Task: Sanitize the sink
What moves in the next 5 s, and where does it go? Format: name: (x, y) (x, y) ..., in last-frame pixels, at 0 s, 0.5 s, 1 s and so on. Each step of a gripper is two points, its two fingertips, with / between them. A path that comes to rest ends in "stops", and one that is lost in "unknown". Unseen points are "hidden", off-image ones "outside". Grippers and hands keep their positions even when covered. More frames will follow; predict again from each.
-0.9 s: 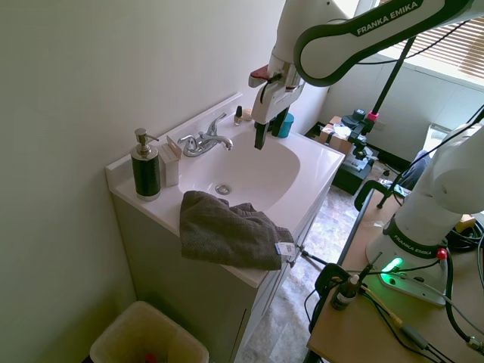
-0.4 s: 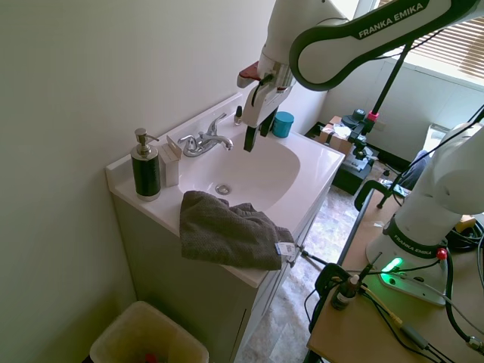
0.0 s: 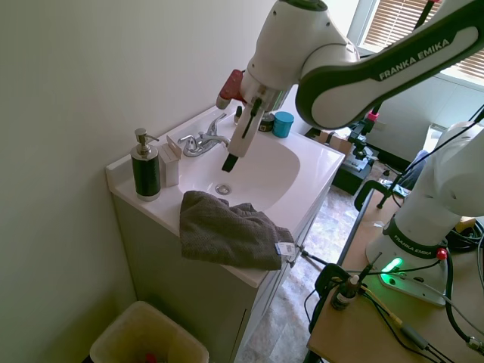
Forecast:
gray folded towel: (231, 232) (231, 232) (231, 232) (235, 223) (239, 215) (243, 206) (251, 197) (259, 187) (262, 164) (256, 169) (239, 181)
gripper: (239, 142)/(229, 163) (245, 186)/(239, 214) (240, 216)/(231, 244) (238, 220)/(228, 248) (240, 213)/(229, 229) (244, 205)/(237, 210) (244, 207)/(240, 211) (265, 184)/(263, 188) (267, 166)/(264, 171) (255, 171)/(253, 176) (240, 186)/(237, 190)

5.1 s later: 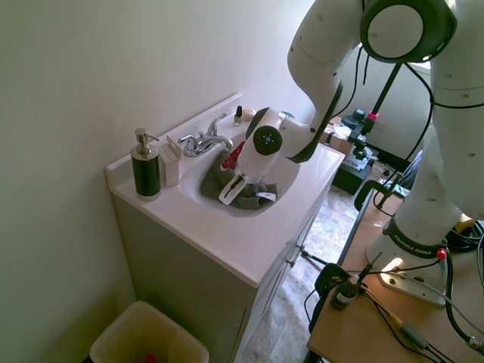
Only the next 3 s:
gray folded towel: (234, 185) (228, 194) (224, 200) (225, 206) (229, 214) (248, 213) (250, 232)
gripper: (238, 189)/(234, 193) (230, 200)/(225, 202) (223, 208)/(218, 210) (220, 202)/(215, 204) (231, 209)/(228, 212) (255, 208)/(253, 213) (259, 199)/(254, 210)

